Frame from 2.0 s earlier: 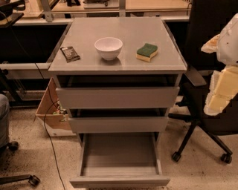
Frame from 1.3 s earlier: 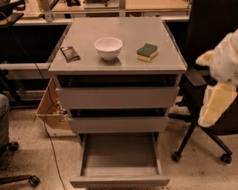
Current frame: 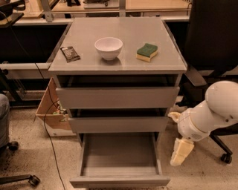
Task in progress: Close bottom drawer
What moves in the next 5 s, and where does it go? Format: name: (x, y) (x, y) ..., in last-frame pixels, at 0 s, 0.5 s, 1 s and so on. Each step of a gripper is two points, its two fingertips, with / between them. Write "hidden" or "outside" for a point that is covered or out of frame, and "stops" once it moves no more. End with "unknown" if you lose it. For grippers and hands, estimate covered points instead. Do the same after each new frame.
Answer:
robot gripper with yellow fingers: (168, 115)/(174, 164) (162, 120)/(165, 167) (152, 129)/(152, 172) (144, 139)/(140, 179) (141, 143)/(136, 182) (139, 145)/(133, 183) (135, 149)/(128, 185) (133, 151)/(125, 184) (131, 154)/(123, 185) (128, 156)/(122, 184) (124, 155)/(120, 175)

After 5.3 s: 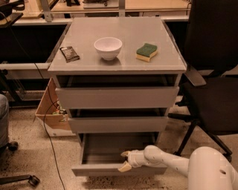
gray drawer: (119, 154) (119, 151) (119, 147) (119, 145) (119, 145) (119, 144) (119, 142) (119, 141) stops
robot gripper with yellow fingers: (121, 154)/(119, 170) (120, 153)/(118, 167) (118, 152)/(116, 165) (117, 152)/(115, 162) (117, 153)/(115, 159) (117, 153)/(116, 156) (115, 150)/(115, 152) (114, 149)/(114, 150) (113, 147)/(113, 149) (109, 146)/(109, 147) (107, 145)/(107, 147)

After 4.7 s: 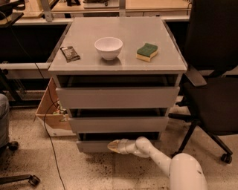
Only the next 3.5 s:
robot gripper with yellow fingers: (108, 145)/(108, 147) (107, 145)/(107, 147) (106, 145)/(106, 147) (104, 144)/(104, 146) (105, 144)/(105, 145) (109, 145)/(109, 147) (116, 152)/(116, 153) (128, 156)/(129, 157)

